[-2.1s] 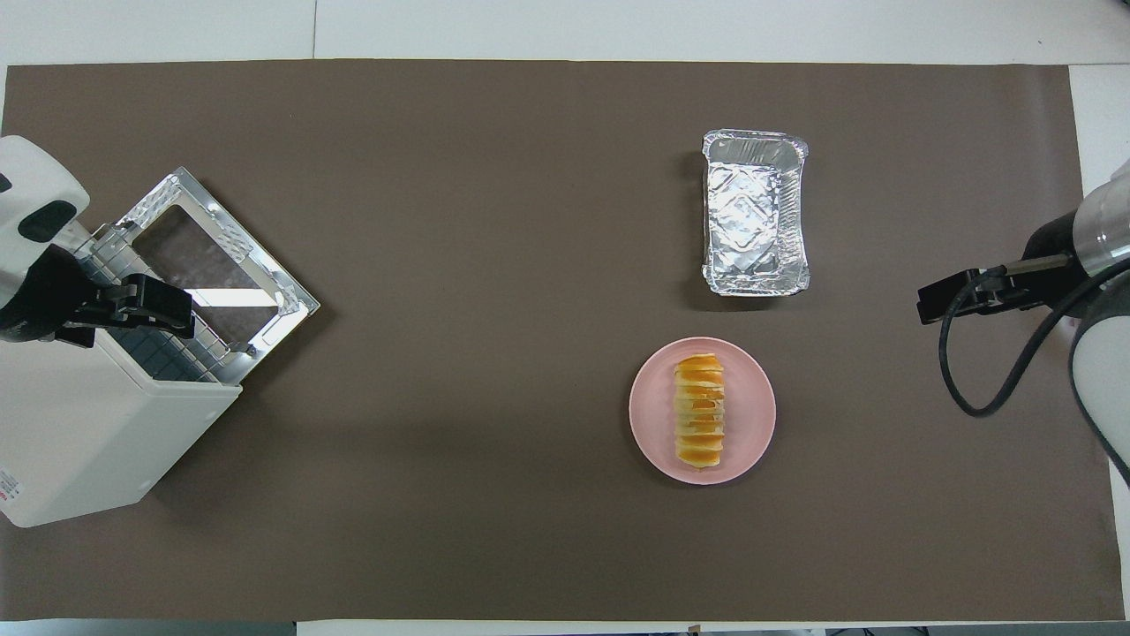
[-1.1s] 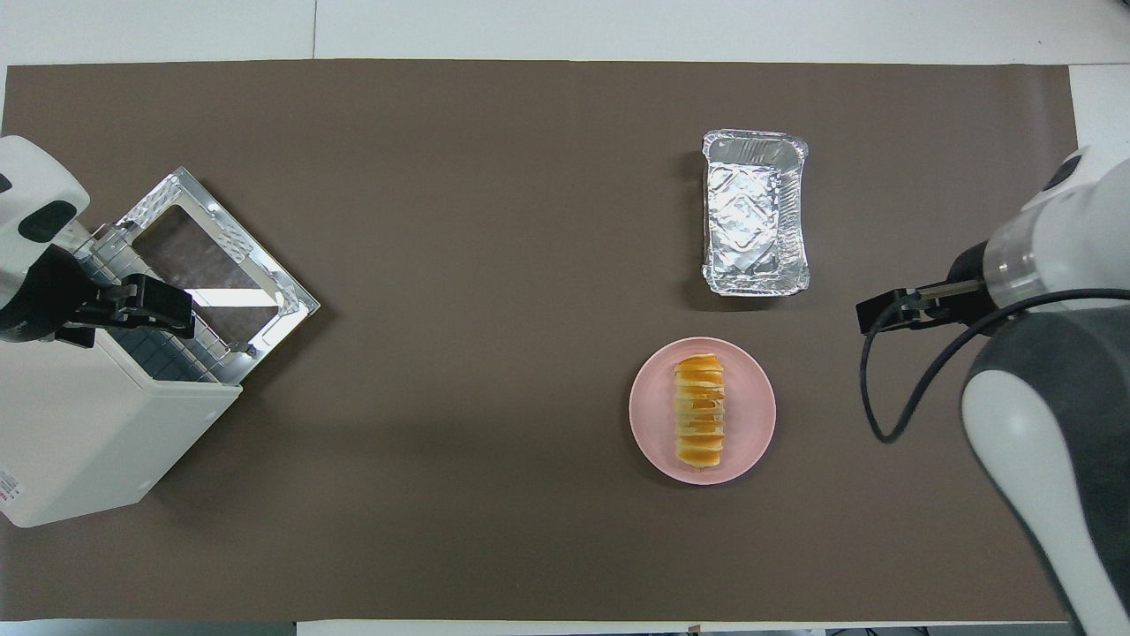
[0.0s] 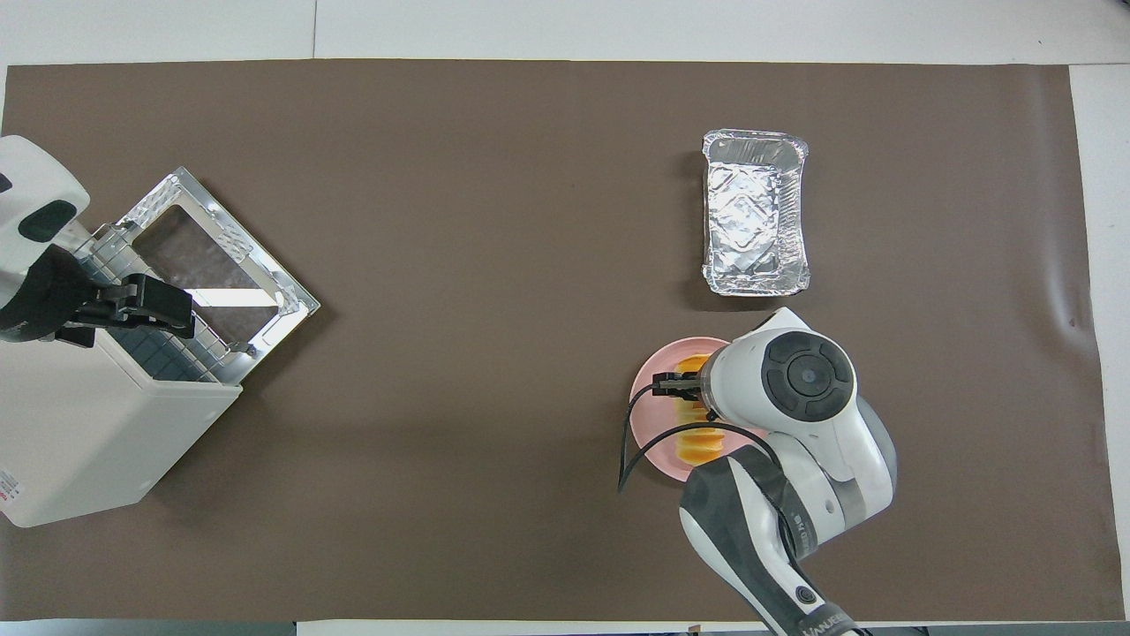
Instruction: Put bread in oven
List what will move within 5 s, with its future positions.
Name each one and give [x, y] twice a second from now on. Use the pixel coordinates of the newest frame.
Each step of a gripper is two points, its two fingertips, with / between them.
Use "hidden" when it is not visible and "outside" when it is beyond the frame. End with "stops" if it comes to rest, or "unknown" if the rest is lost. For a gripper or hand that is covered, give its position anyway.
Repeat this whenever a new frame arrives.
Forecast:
ridged yellow bread loaf: [699, 410] [699, 410] [701, 408] [716, 369] [756, 279] [765, 217] [754, 197] [742, 193] stops
robot's right gripper: [738, 389]/[673, 386] [733, 391]/[671, 387] [713, 389]/[687, 387] [714, 363]/[706, 362] [778, 243]/[768, 242] [767, 193]/[759, 192] [758, 172]/[750, 171] [751, 172]/[739, 171] [780, 169]/[721, 163] [830, 161]/[766, 161] [832, 180]/[773, 187]

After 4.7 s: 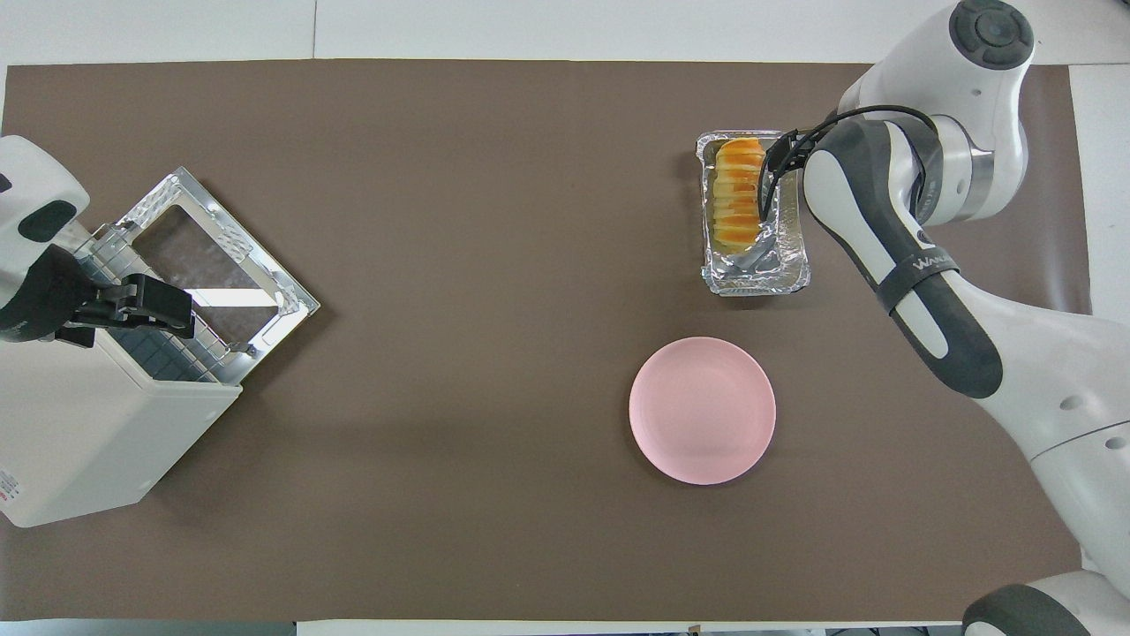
ridged yellow bread loaf: [736, 194] [736, 194] [736, 197] [722, 192] [615, 209] [478, 272] [460, 308] stops
aluminium foil tray: [752, 212] [752, 212] [752, 214] [737, 210] [622, 230] [476, 293] [460, 329] [463, 337] stops
robot's right gripper: [840, 165]/[778, 170] [824, 187]/[778, 193] [788, 196]/[787, 197] [796, 196]/[795, 196] [681, 200]/[680, 200] [515, 286]/[514, 286] [514, 317]/[512, 317] [522, 317]/[502, 316] [587, 281]/[520, 267] [785, 200]/[712, 182] [952, 210]/[869, 219]

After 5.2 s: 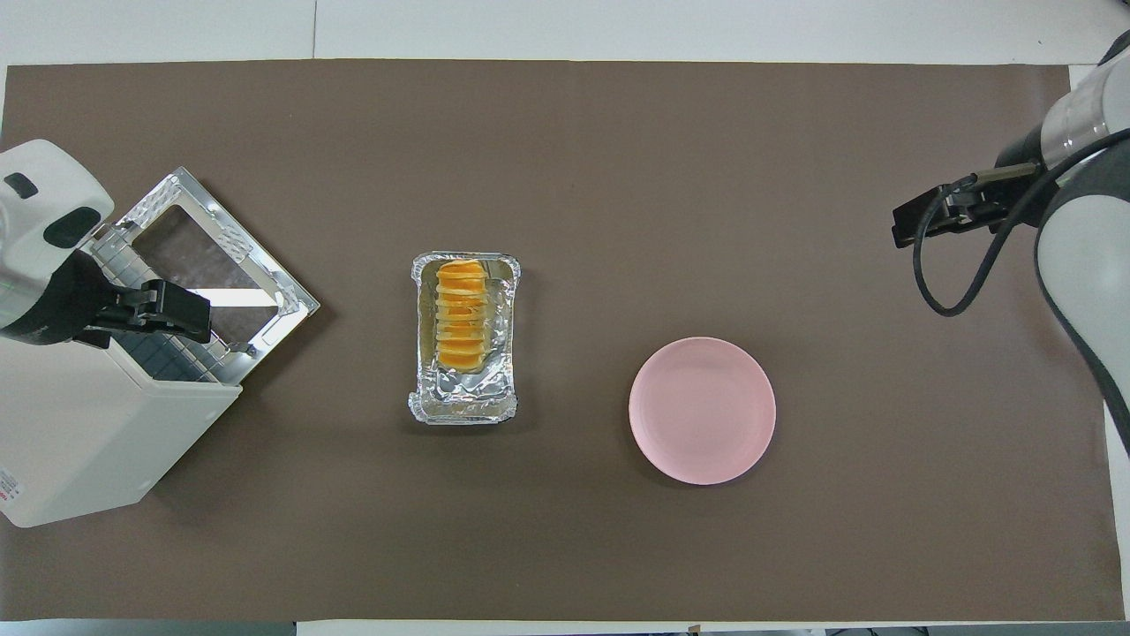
ridged yellow bread loaf: [461, 314] [461, 314] [461, 314] [461, 314] [461, 314] [461, 314] [450, 316] [337, 267] [191, 255] [141, 284] [123, 307]
aluminium foil tray: [464, 337] [464, 337] [464, 337] [464, 337] [464, 337] [464, 337] [455, 339] [342, 292] [202, 273] [151, 293] [133, 309]
robot's left gripper: [200, 330]/[105, 336] [324, 318]/[234, 310] [495, 294]/[423, 291] [547, 337]/[484, 333] [536, 345]/[494, 343] [526, 350]/[505, 349] [510, 349]/[510, 349] [399, 269]/[398, 269] [240, 232]/[239, 232] [198, 261]/[197, 262] [172, 284]/[172, 285]
robot's right gripper: [990, 223]/[902, 236] [1007, 261]/[916, 276] [1020, 283]/[926, 298] [1045, 298]/[949, 311] stops

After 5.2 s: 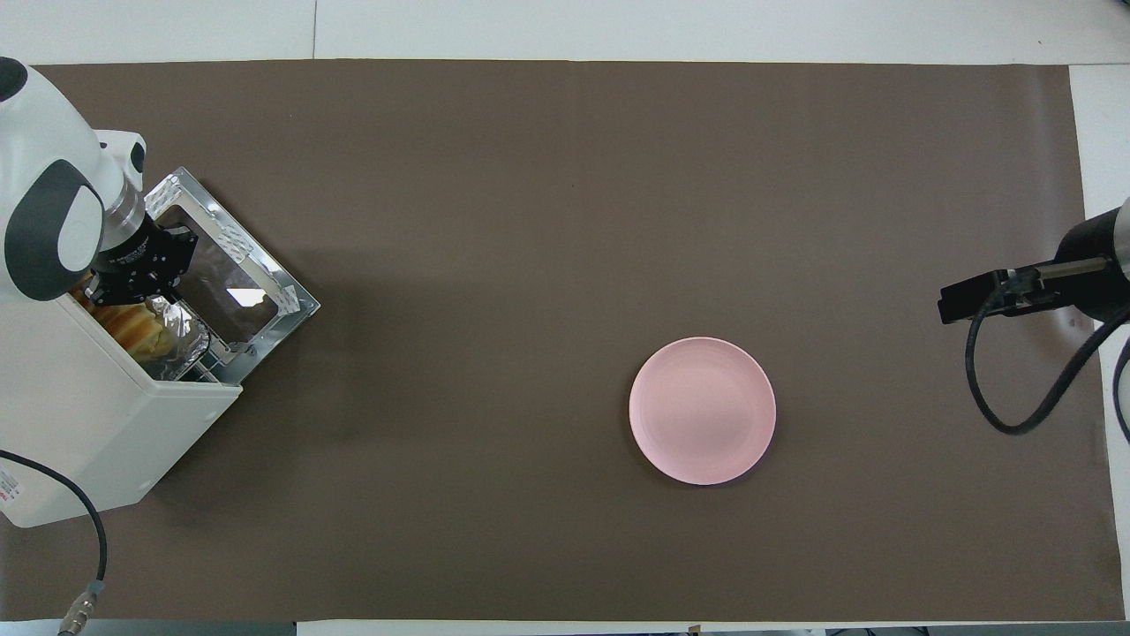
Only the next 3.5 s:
robot's left gripper: [169, 293]/[168, 293] [169, 299]/[165, 302] [185, 263]/[140, 295] [172, 232]/[97, 270] [132, 284]/[35, 300] [138, 314]/[38, 318] [141, 317]/[42, 319] [149, 315]/[51, 315]

